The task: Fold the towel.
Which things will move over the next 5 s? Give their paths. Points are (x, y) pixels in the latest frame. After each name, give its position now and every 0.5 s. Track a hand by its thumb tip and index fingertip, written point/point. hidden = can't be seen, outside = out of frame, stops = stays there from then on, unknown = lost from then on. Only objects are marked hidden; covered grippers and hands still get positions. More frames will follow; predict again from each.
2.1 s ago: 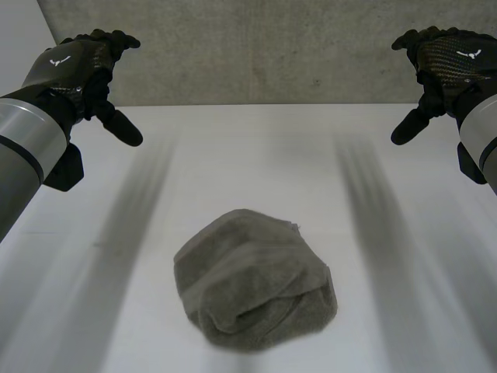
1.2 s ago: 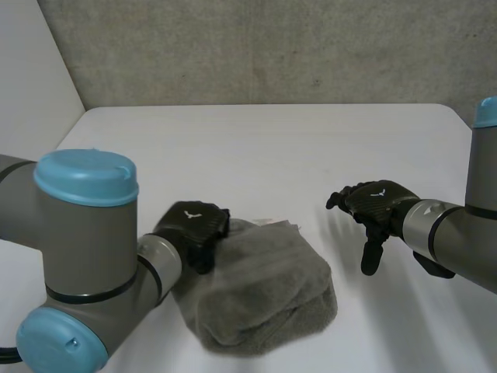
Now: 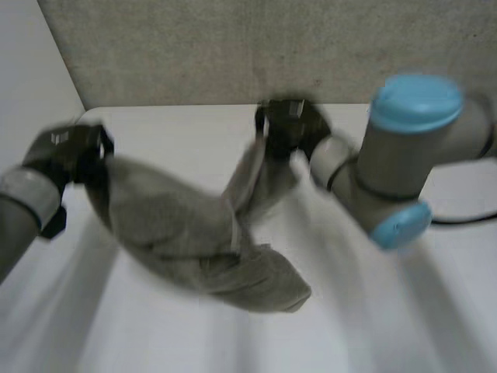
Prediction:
gray towel: (198, 227) (230, 144) (236, 169) (242, 194) (248, 189) (256, 201) (196, 89) (203, 154) (183, 176) (193, 158) (229, 126)
left robot hand: (98, 177)/(109, 157) (124, 146)/(134, 125) (151, 204)/(171, 172) (177, 261)/(208, 218) (156, 191)/(169, 171) (118, 200)/(128, 186) outside (118, 106)/(135, 88) (110, 146)/(129, 123) (99, 139)/(119, 115) (110, 119)/(129, 98)
right robot hand: (273, 155)/(260, 136) (316, 162)/(299, 144) (326, 197)/(308, 180) (335, 232)/(318, 215) (363, 191)/(347, 175) (390, 170)/(368, 159) outside (330, 114)/(309, 75) (266, 185)/(237, 139) (287, 126)/(262, 96) (356, 29)/(340, 13)

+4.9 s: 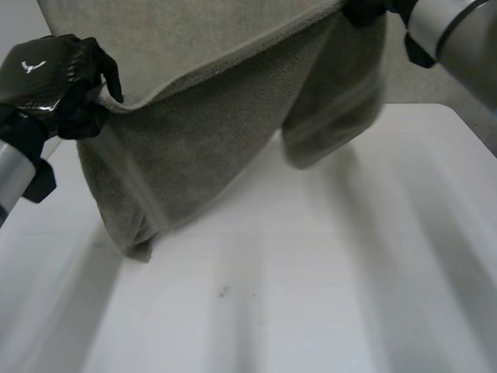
gray towel: (225, 121) (245, 147) (254, 163) (249, 164) (251, 172) (252, 178) (251, 179) (250, 179) (257, 189) (266, 202) (273, 213)
left robot hand: (101, 123)/(120, 100) (147, 106)/(163, 89) (167, 118)/(180, 104) (146, 173)/(158, 159) (139, 169)/(152, 155) (135, 177)/(148, 162) (134, 184)/(148, 169) (130, 190)/(144, 174) (134, 187)/(148, 172) (140, 181)/(155, 167) (147, 178)/(162, 165)
right robot hand: (356, 20)/(340, 4) (356, 66)/(341, 50) (351, 123)/(335, 106) (340, 199)/(318, 177) (357, 189)/(330, 151) (360, 187)/(333, 153) (353, 189)/(336, 175) (393, 165)/(376, 154) (386, 200)/(365, 169) (364, 251)/(340, 195) (342, 292)/(319, 225)

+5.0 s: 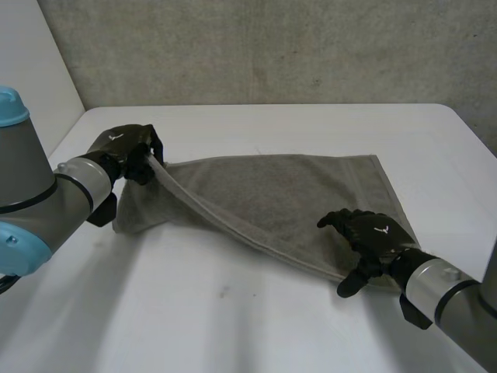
gray towel: (273, 213) (273, 211) (270, 209) (271, 216) (271, 222) (267, 212) (267, 209) (266, 211) (266, 211) (268, 212) (318, 220)
left robot hand: (147, 178)/(162, 165) (146, 181)/(160, 164) (142, 193)/(155, 174) (141, 203)/(154, 184) (141, 213)/(153, 194) (146, 196)/(157, 177) (146, 193)/(157, 156) (136, 200)/(150, 141) (129, 220)/(144, 161) (130, 228)/(144, 169) (132, 232)/(146, 173)
right robot hand: (342, 292)/(319, 225) (392, 268)/(381, 242) (429, 253)/(414, 233) (425, 227)/(409, 209) (421, 200)/(405, 185) (407, 177)/(394, 162) (415, 169)/(400, 137) (428, 186)/(407, 137) (427, 226)/(409, 205) (431, 237)/(414, 222) outside

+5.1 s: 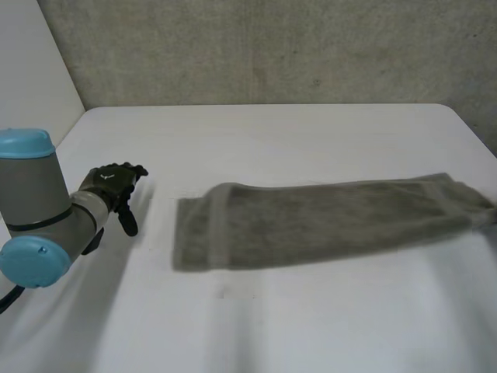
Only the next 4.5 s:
gray towel: (330, 222) (304, 222) (282, 227) (264, 231) (247, 234) (234, 236) (238, 235) (238, 235) (230, 239) (230, 237)
left robot hand: (133, 233)/(147, 173) (132, 229)/(145, 167) (136, 225)/(150, 164) (141, 222)/(155, 159) (146, 219)/(159, 154) (158, 223)/(170, 156) (200, 256)/(204, 189) (217, 229)/(226, 161) (186, 276)/(187, 215) (172, 173)/(177, 89)
right robot hand: outside (247, 214)/(231, 200) (280, 240)/(243, 187) (276, 253)/(231, 192) (261, 261)/(214, 201) (255, 265)/(209, 207) (281, 260)/(256, 200) (280, 235)/(257, 171) (269, 253)/(246, 196) (321, 128)/(304, 40)

